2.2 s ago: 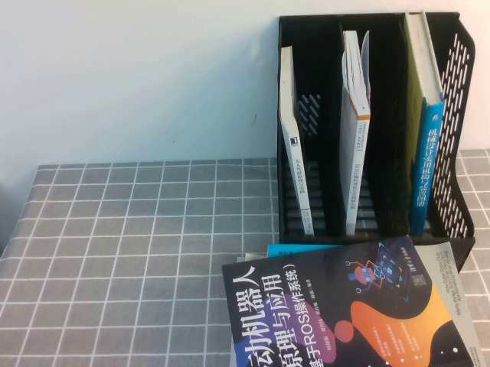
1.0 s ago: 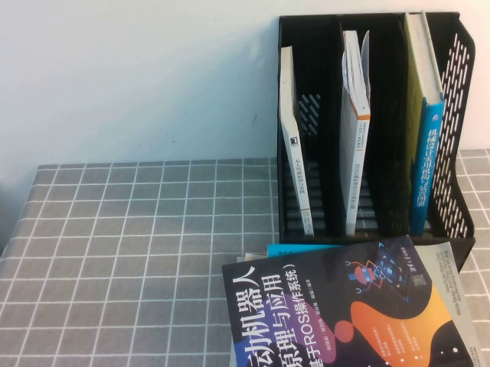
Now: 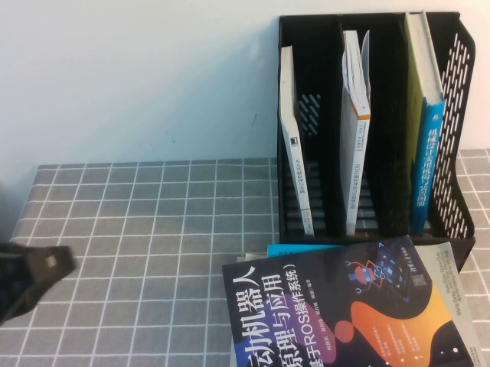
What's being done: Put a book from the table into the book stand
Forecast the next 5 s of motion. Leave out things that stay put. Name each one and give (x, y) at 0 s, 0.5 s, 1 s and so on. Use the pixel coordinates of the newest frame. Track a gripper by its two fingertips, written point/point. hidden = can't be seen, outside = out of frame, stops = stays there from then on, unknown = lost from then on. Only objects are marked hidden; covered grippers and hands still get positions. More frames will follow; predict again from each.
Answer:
dark robotics book with purple and orange cover art: (338, 319) (338, 319) (329, 321) (311, 325) (289, 327) (282, 328) (281, 328) (278, 317) (251, 237) (215, 111) (229, 49)
robot's left gripper: (74, 256)/(74, 256) (170, 239)/(170, 239) (175, 269)/(196, 250) (175, 282)/(202, 256) (165, 303)/(186, 273) (180, 328)/(195, 296) (198, 331)/(209, 311) (199, 308)/(202, 304) (180, 210)/(183, 205) (138, 38)/(143, 29) outside
robot's right gripper: outside (463, 277)/(463, 277) (429, 299)/(429, 299) (417, 325)/(417, 325) (392, 334)/(392, 334) (391, 334)/(391, 334) (390, 333)/(390, 333) (390, 326)/(390, 326) (469, 164)/(469, 164) (485, 144)/(485, 144) (485, 143)/(485, 143)

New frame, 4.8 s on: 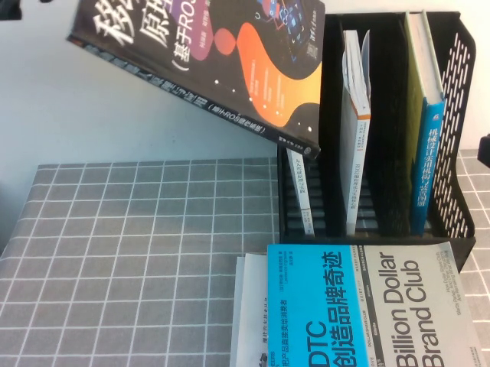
dark robotics book with purple and orange cover art: (211, 21) (256, 90) (283, 109) (292, 120) (306, 141) stops
robot's left gripper: outside (194, 30)/(200, 22) (254, 47)/(263, 44) (286, 69)/(295, 68) (290, 72)/(301, 72) (246, 47)/(246, 47) (189, 154)/(189, 154) (147, 173)/(148, 173) (147, 173)/(148, 173) (98, 174)/(98, 174) outside
robot's right gripper: (485, 143)/(485, 143) (482, 146)/(482, 146) (482, 144)/(482, 144) (469, 154)/(469, 154) (421, 300)/(421, 300) outside outside outside outside stops

